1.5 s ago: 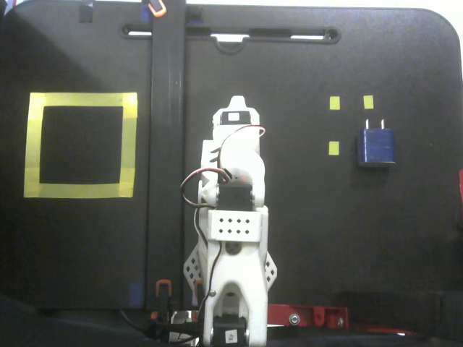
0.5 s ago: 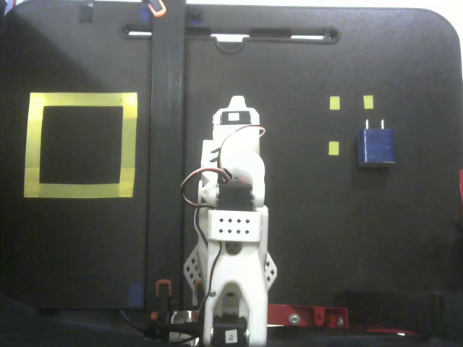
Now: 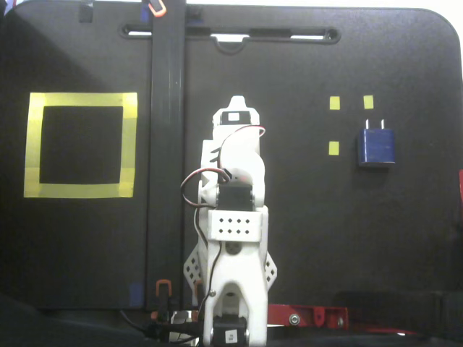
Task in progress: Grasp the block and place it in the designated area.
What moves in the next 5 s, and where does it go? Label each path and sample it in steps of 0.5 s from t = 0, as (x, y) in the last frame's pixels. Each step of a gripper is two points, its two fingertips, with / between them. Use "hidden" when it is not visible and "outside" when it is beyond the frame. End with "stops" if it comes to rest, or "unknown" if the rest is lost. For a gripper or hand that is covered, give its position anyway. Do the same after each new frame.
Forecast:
gripper: (239, 96)/(239, 96) (239, 96)/(239, 96) (238, 92)/(238, 92) (237, 44)/(237, 44) (239, 30)/(239, 30) (273, 35)/(273, 35) (348, 68)/(348, 68) (393, 107)/(393, 107) (392, 108)/(392, 108) (409, 82)/(409, 82) (418, 84)/(418, 84)

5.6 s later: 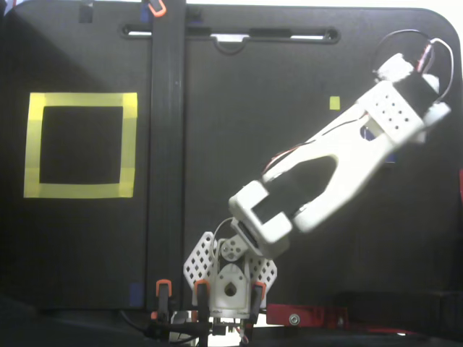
gripper: (413, 118)/(413, 118) (417, 127)/(417, 127) (421, 132)/(421, 132) (423, 133)/(423, 133) (413, 133)/(413, 133) (414, 129)/(409, 130) (418, 126)/(372, 131) (421, 131)/(364, 137) (413, 141)/(358, 145) (411, 142)/(359, 142) (400, 143)/(349, 144)

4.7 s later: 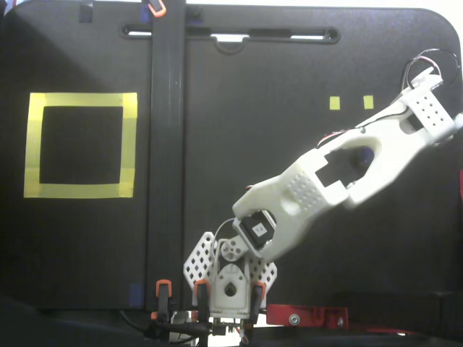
blue charger block: (376, 146) (376, 146) (376, 146) (378, 146) (383, 145) hidden hidden hidden hidden hidden (181, 62)
gripper: (407, 144)/(355, 143) (400, 144)/(349, 144) (400, 144)/(355, 144) (400, 145)/(366, 145) (398, 147)/(365, 146) (408, 139)/(373, 138) (410, 130)/(373, 129) (398, 113)/(361, 111) (344, 76)/(307, 71) (270, 50)/(234, 43) (196, 57)/(161, 50)

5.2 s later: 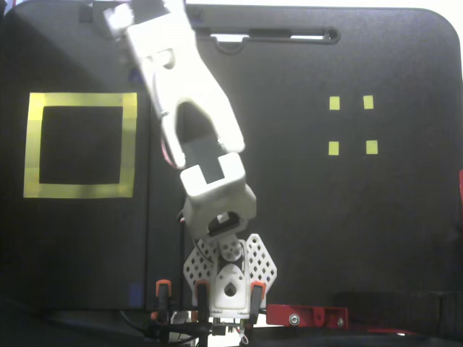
blue charger block: (151, 69) (109, 97) (91, 121) (89, 132) (88, 143) stops
gripper: (168, 66)/(132, 59) (122, 93)/(85, 88) (109, 115)/(72, 113) (107, 124)/(71, 122) (105, 140)/(72, 139) (111, 148)/(79, 149) (111, 148)/(76, 149) (111, 149)/(56, 151) (106, 133)/(47, 133) (107, 127)/(43, 127) (106, 123)/(94, 123)

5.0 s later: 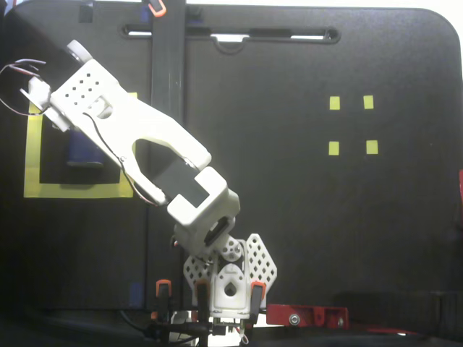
gripper: (106, 123)/(94, 123) (104, 120)/(103, 120) (100, 116)/(100, 116) (105, 114)/(105, 113) (147, 83)/(147, 83) (242, 55)/(242, 55) (254, 44)/(254, 44) (266, 6)/(266, 6) (267, 17)/(267, 17) (259, 45)/(259, 45) (248, 93)/(248, 93)

